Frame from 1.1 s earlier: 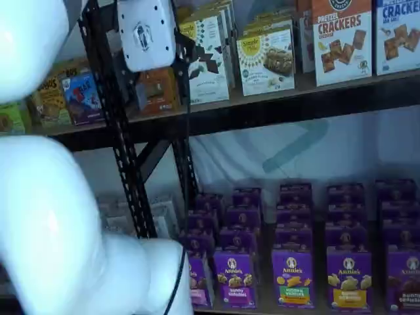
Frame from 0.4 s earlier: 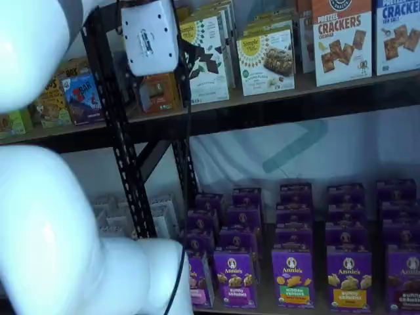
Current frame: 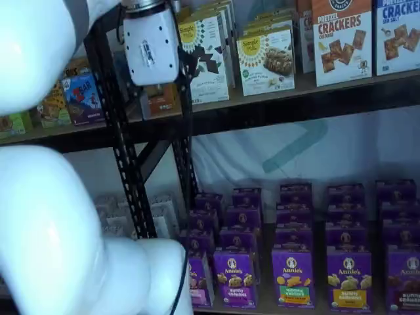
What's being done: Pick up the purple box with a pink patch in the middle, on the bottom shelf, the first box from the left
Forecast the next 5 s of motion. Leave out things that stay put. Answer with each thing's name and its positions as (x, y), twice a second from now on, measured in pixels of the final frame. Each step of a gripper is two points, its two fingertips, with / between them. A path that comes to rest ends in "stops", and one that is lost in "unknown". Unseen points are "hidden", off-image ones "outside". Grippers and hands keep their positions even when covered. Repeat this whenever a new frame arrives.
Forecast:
gripper: (147, 114)/(184, 111) (150, 132)/(185, 132) (159, 150)/(193, 149) (167, 167)/(200, 167) (173, 189)/(204, 189) (180, 211)/(210, 211) (185, 228)/(214, 228) (186, 243)/(214, 244) (183, 259)/(211, 260) (179, 266)/(206, 267) (179, 261)/(204, 263)

